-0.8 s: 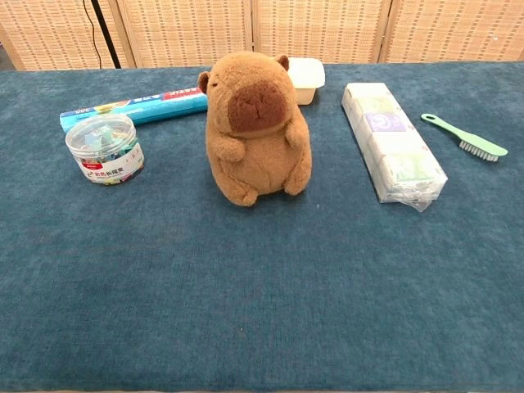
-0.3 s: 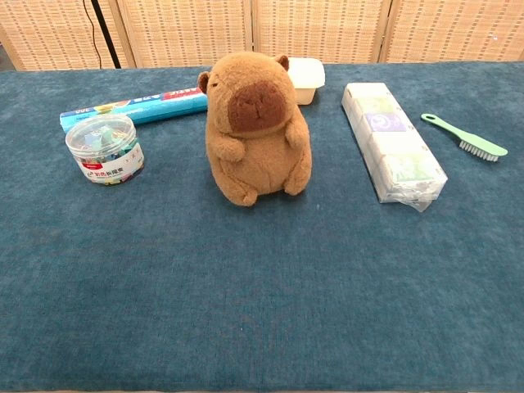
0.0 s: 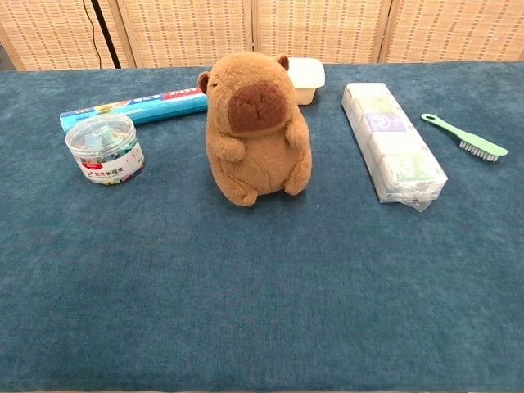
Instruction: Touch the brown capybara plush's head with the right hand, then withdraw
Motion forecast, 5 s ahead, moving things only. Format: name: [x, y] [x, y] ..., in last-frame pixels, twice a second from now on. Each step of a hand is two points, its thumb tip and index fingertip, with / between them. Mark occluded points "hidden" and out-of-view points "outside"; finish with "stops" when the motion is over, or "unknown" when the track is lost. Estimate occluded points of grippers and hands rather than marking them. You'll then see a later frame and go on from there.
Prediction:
brown capybara plush: [257, 129] [257, 129] [257, 129] [257, 129] [257, 129] [257, 129] [257, 129] [257, 130] [263, 135] [267, 138] [266, 133]
right five-fingered robot hand: outside outside [418, 18]/[483, 0] [312, 12]/[370, 0] [217, 29]/[265, 5] [155, 43]/[209, 15] [132, 53]/[187, 24] [147, 71]/[196, 37] [172, 89]/[216, 56] [188, 98]/[230, 68] [177, 72]/[222, 43]

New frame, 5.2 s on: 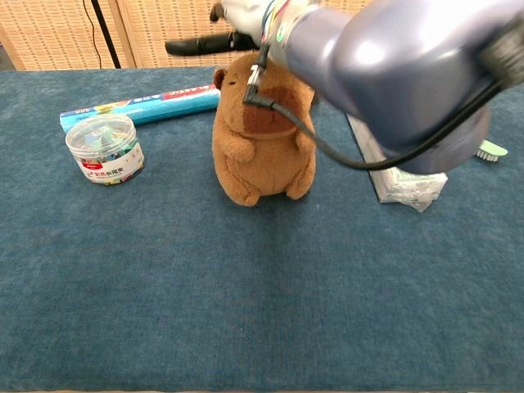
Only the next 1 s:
right five-fingered robot hand: [166, 47]/[213, 18] outside [475, 25]/[522, 0]

